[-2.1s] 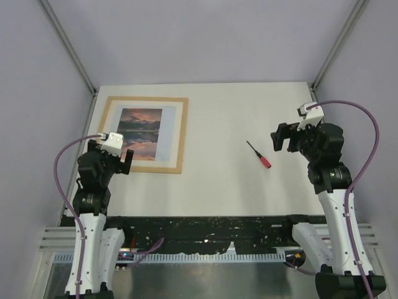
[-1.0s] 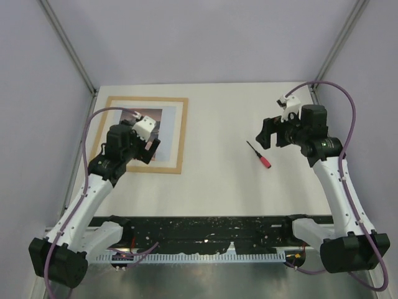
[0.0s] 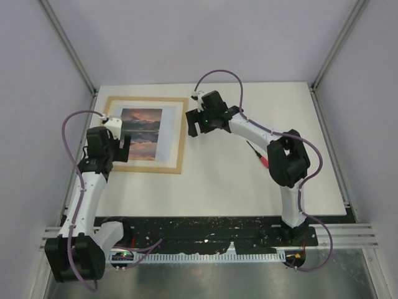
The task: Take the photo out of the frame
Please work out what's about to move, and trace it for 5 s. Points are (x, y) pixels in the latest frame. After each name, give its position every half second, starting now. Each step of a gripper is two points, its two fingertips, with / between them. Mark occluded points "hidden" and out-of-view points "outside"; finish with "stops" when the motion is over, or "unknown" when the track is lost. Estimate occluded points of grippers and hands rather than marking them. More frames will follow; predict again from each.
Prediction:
wooden picture frame: (142, 133) (142, 133) (142, 133) (149, 136) (158, 139) (166, 139) stops
robot's left gripper: (99, 147)/(122, 151) (96, 150)/(120, 153) (98, 149)/(122, 152) (99, 148)/(123, 151) (137, 152)/(154, 167) (170, 157)/(177, 178) (186, 161)/(188, 183) (191, 165)/(192, 187) (189, 165)/(191, 186) stops
robot's right gripper: (189, 134)/(204, 128) (180, 137)/(193, 134) (177, 138)/(188, 137) (180, 137)/(184, 137) (198, 140)/(202, 140) (210, 141)/(214, 142) (212, 139)/(216, 140) (212, 132)/(213, 132) (210, 126)/(216, 127) (208, 138)/(217, 138) (211, 137)/(214, 137)

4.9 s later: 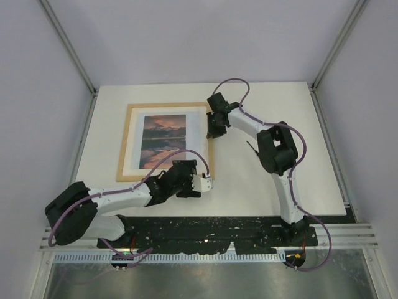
wooden picture frame: (167, 140) (169, 140) (167, 138) (164, 135) (164, 135) (163, 134) (163, 134) (165, 135) (165, 133) (164, 135) (162, 132)
robot's left gripper: (186, 163)/(189, 184) (189, 165)/(190, 186) (193, 162)/(193, 182) (190, 167)/(190, 172) (186, 163)/(186, 165) (176, 151)/(183, 169) (175, 158)/(179, 177) (181, 164)/(184, 184) (183, 159)/(186, 179) (184, 157)/(186, 171) (183, 161)/(183, 164)
robot's right gripper: (210, 137)/(213, 137) (211, 137)/(214, 138) (210, 132)/(213, 133) (210, 125)/(211, 126) (207, 132)/(218, 133) (199, 137)/(209, 137) (204, 135)/(207, 135) (206, 136)/(210, 137) (206, 134)/(210, 134) (206, 133)/(209, 134) (206, 125)/(208, 126)

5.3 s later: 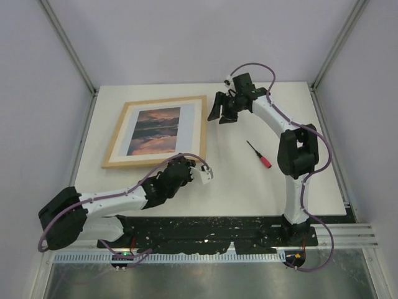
wooden picture frame: (160, 130) (160, 125) (159, 115) (139, 111) (119, 107) (109, 104) (108, 100) (105, 99) (101, 99) (99, 100) (102, 100)
robot's left gripper: (181, 155)/(182, 159) (182, 142)/(184, 146) (174, 115)/(178, 119) (144, 87)/(149, 89) (109, 81)/(114, 80) (87, 100)/(92, 98) (98, 118)/(103, 117) (97, 123)/(102, 121) (94, 122)/(98, 120) (91, 123)/(94, 121) (95, 122)/(99, 121)
robot's right gripper: (209, 120)/(220, 122) (220, 106)/(229, 111) (232, 111)/(243, 115) (236, 111)/(248, 113) (232, 121)/(243, 124) (214, 129)/(222, 132) (186, 142)/(193, 149) (178, 139)/(186, 141) (176, 154)/(185, 146) (164, 157)/(170, 141) (144, 155)/(148, 135)

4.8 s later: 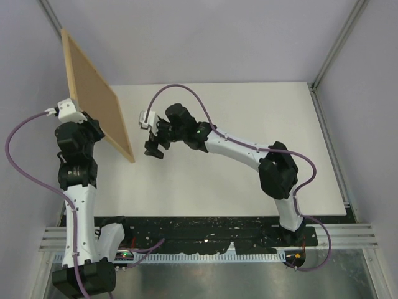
wooden picture frame: (98, 100) (110, 99) (127, 96) (139, 96) (147, 100) (155, 106) (157, 108) (158, 109) (158, 111) (169, 118) (188, 131)
robot's left gripper: (93, 122)/(97, 121) (101, 123)/(105, 122) (111, 118)/(114, 117) (119, 125)/(122, 123) (124, 128)/(127, 126) (130, 137)/(133, 135) (132, 139)/(134, 136) (132, 139)/(134, 137) (132, 140)/(134, 137) (129, 154)/(141, 145) (123, 148)/(140, 141)
robot's right gripper: (146, 153)/(150, 133) (153, 155)/(159, 137) (188, 139)/(197, 130) (192, 145)/(201, 138) (197, 143)/(206, 138) (202, 143)/(211, 138) (187, 162)/(194, 144) (173, 161)/(177, 143) (168, 141)/(169, 139) (180, 145)/(181, 143) (206, 157)/(206, 154)

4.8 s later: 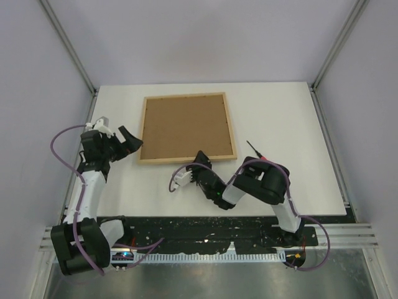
wooden picture frame: (186, 127) (194, 140) stops
red-handled screwdriver: (260, 155) (260, 155) (260, 155) (260, 155) (260, 155) (258, 153) (249, 135) (235, 144) (233, 137) (230, 136) (228, 136)
robot's left gripper: (125, 150)/(141, 142) (121, 146)/(139, 141) (120, 141)/(138, 136) (134, 134)/(153, 131) (135, 137)/(154, 134) (145, 141)/(158, 140) (149, 143)/(159, 143) (148, 142)/(157, 142) (150, 138)/(155, 138) (148, 143)/(155, 142) (155, 143)/(162, 141)
robot's right gripper: (199, 153)/(199, 151) (211, 174)/(212, 165) (215, 177)/(222, 158) (259, 164)/(270, 154) (262, 165)/(269, 159) (265, 164)/(267, 162) (255, 147)/(257, 144) (245, 155)/(247, 151) (242, 146)/(244, 143) stops

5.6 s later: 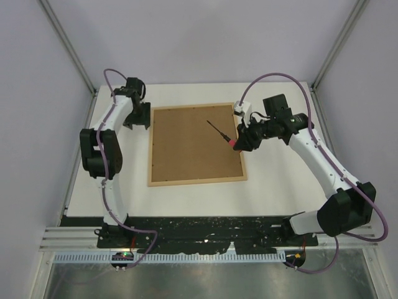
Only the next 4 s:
wooden picture frame: (195, 143) (195, 143) (195, 143) (195, 143) (197, 142) (206, 142) (218, 144) (219, 148) (219, 148)
red-handled screwdriver: (225, 136) (224, 136) (223, 136) (223, 136) (230, 130) (242, 128) (255, 134) (255, 137) (249, 126)
robot's left gripper: (133, 128)/(146, 128) (127, 124)/(143, 131) (127, 120)/(142, 132) (127, 122)/(142, 135) (128, 125)/(144, 136) (130, 128)/(147, 138) (147, 134)/(166, 137) (160, 152)/(179, 151) (168, 156)/(186, 155)
robot's right gripper: (234, 147)/(236, 144) (233, 152)/(235, 148) (235, 151)/(237, 147) (227, 145)/(230, 144) (231, 139)/(235, 139) (245, 136)/(249, 135) (254, 142)/(258, 141) (257, 147)/(261, 146) (250, 137)/(254, 136)

